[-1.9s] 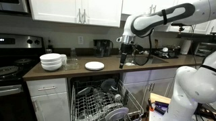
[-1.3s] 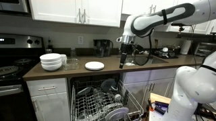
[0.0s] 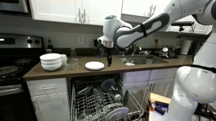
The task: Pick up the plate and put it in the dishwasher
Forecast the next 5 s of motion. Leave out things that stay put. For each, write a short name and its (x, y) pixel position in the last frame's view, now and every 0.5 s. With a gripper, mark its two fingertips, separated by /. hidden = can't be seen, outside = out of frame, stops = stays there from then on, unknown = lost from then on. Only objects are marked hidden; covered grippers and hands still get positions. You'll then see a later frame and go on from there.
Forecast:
gripper: (108, 59)/(109, 66) (104, 58)/(104, 65) (100, 60)/(99, 68) (100, 60)/(100, 68) (100, 57)/(100, 65) (97, 57)/(96, 65) (95, 59)/(93, 67) (93, 59)/(91, 67) (92, 59)/(91, 68) (93, 61)/(91, 69) (93, 63)/(92, 68)

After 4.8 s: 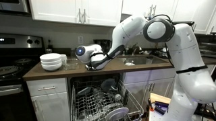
gripper: (93, 63)/(92, 69) (93, 63)/(92, 68) (93, 65)/(93, 67) (94, 65)/(93, 67) (93, 66)/(93, 66) (90, 67)/(90, 67) (91, 67)/(91, 68) (92, 66)/(92, 68) (93, 66)/(92, 66) (92, 63)/(92, 63) (93, 60)/(93, 61)

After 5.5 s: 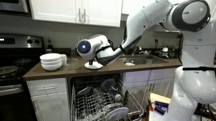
white plate: hidden hidden hidden hidden (92, 66) (92, 77) (94, 84) (96, 85) (96, 81) (92, 83) (86, 90)
gripper: (92, 58)/(92, 59) (93, 59)/(93, 60) (95, 62)/(95, 63) (95, 65)/(95, 65) (95, 66)/(95, 67) (95, 76)/(95, 77) (95, 83)/(95, 84) (99, 81)/(99, 82) (99, 78)/(99, 78) (96, 78)/(96, 79) (89, 87)/(89, 87)

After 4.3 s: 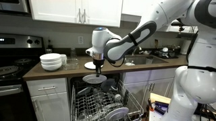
white plate: (94, 79) (89, 87) (83, 94) (83, 97) (85, 99) (88, 102) (92, 104) (94, 106) (95, 108) (95, 108) (97, 110)
gripper: (98, 76)/(98, 76) (93, 83)/(93, 83) (86, 90)/(86, 90) (87, 92)/(87, 92) (88, 93)/(88, 93) (91, 96)/(91, 97) (95, 97)/(95, 98) (97, 99)/(97, 99) (97, 100)/(97, 101) (97, 101)/(97, 102) (99, 103)/(99, 103)

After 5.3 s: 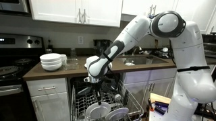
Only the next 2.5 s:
white plate: (98, 111) (97, 111) (95, 111) (95, 111) (93, 113) (92, 115)
gripper: (100, 104)/(100, 104) (99, 103)/(99, 104) (97, 104)/(97, 104) (96, 104)/(96, 105) (96, 104)/(96, 105) (95, 102)/(96, 105)

